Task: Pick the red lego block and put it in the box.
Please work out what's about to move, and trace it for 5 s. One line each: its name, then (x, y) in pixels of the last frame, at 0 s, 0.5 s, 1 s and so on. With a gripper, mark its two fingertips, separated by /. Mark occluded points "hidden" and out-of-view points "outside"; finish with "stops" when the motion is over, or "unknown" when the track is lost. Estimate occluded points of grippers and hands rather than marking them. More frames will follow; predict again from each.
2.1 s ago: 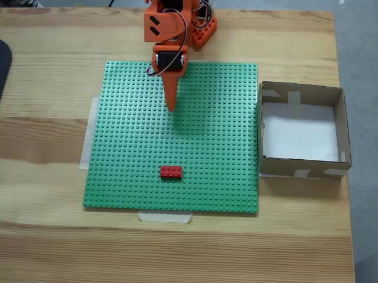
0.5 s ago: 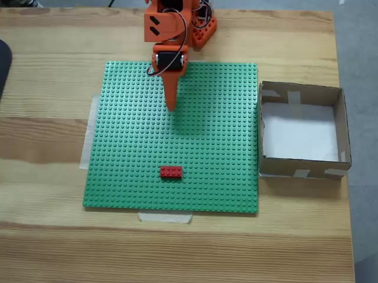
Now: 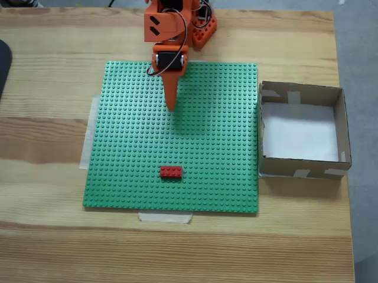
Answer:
orange robot gripper: (171, 110)/(171, 109) (171, 110)/(171, 109) (171, 110)/(171, 109) (171, 110)/(171, 109) (171, 110)/(171, 109) (170, 109)/(171, 108) (169, 109)/(170, 107) (166, 113)/(166, 112) (163, 126)/(164, 124) (163, 146)/(163, 144) (165, 160)/(166, 156)

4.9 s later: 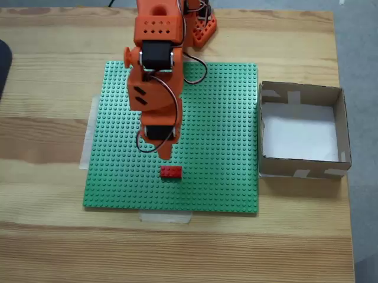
red lego block: (171, 172) (171, 172) (171, 172) (171, 172) (171, 172) (171, 172) (171, 172) (171, 172) (171, 170) (170, 167) (179, 163)
orange robot gripper: (165, 159)/(166, 155) (165, 165)/(166, 160) (166, 185)/(168, 165) (167, 186)/(169, 165) (169, 186)/(169, 166) (170, 187)/(170, 167) (169, 181)/(170, 168) (168, 179)/(169, 167) (168, 177)/(169, 165) (167, 174)/(168, 162) (175, 171)/(175, 158)

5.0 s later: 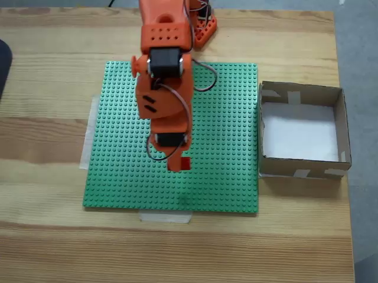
red lego block: (179, 163) (213, 152) (245, 139) (276, 125) (307, 112) (305, 114) (304, 116) (303, 122) (306, 150) (307, 160) (307, 160)
orange robot gripper: (175, 171)/(175, 158) (211, 159)/(208, 147) (245, 145)/(240, 134) (278, 132)/(271, 120) (312, 118)/(303, 107) (311, 119)/(302, 109) (310, 120)/(301, 110) (309, 119)/(298, 108) (298, 110)/(289, 100) (250, 106)/(244, 96) (192, 106)/(191, 97)

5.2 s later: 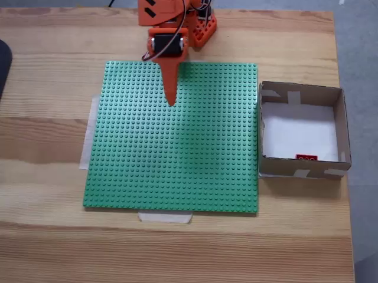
orange robot gripper: (171, 106)/(172, 98) (173, 115)/(173, 107) stops

